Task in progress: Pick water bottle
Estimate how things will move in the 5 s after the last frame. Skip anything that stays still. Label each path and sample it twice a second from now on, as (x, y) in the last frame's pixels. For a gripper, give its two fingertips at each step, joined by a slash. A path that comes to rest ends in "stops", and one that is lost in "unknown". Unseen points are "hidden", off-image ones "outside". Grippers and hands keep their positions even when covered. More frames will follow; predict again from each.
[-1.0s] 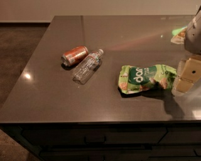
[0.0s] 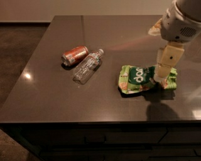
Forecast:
clear plastic water bottle: (88, 66) (88, 66) (88, 66) (88, 66) (88, 66) (88, 66) (88, 66) (90, 66) (96, 68) (96, 61) (98, 53)
robot gripper: (149, 33)/(158, 80) (121, 28)/(137, 70) (102, 31)/(124, 66) (87, 35)/(114, 64) (81, 41)/(112, 65) (79, 48)/(113, 68) (81, 54)/(116, 72) (83, 59)/(114, 74) (89, 63)/(106, 73) (92, 56)/(105, 66) (94, 47)/(107, 58)

